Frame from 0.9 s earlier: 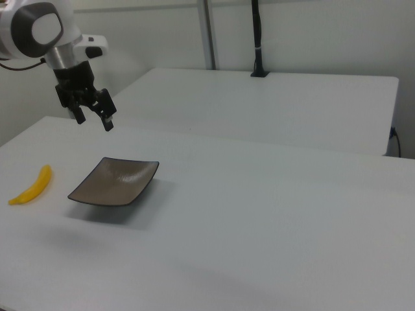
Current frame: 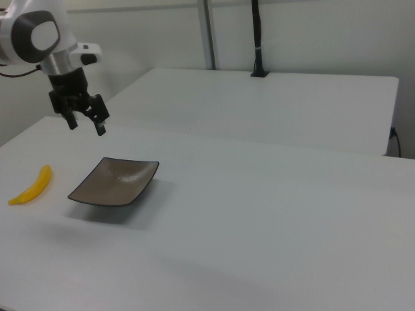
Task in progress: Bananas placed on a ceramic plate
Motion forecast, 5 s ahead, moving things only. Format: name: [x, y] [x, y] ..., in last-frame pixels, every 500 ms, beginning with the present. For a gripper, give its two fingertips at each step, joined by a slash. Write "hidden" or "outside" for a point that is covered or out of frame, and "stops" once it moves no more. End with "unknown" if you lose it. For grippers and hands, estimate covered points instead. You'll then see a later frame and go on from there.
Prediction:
yellow banana: [36, 188] [36, 188] [36, 188] [36, 188] [36, 188] [36, 188] [36, 188] [40, 187] [36, 168] [31, 145] [37, 128]
gripper: [102, 134]/[77, 129] [54, 126]/[32, 118] [33, 143]/[11, 138] [45, 167]/[23, 162] [53, 183]/[32, 179] [54, 186]/[34, 182] [52, 187]/[36, 184] [48, 187]/[40, 186] [46, 182]/[39, 181] [40, 149]/[32, 147] [37, 117]/[28, 115]

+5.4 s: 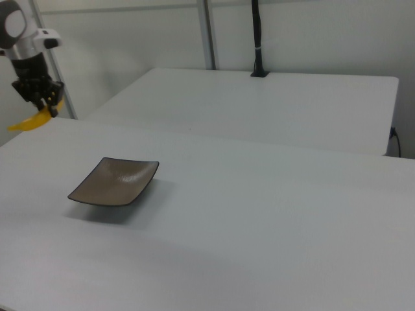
yellow banana: [42, 116] [67, 134] [91, 152] [103, 164] [111, 174] [113, 180] [113, 184] [113, 187] stops
gripper: [56, 116]/[46, 115] [98, 135]/[87, 134] [107, 154]/[97, 152] [115, 168]/[107, 164] [118, 181]/[113, 175] [118, 189]/[113, 183] [118, 191]/[112, 184] [120, 194]/[110, 181] [120, 189]/[104, 169] [106, 156]/[85, 141] [102, 142]/[78, 132]

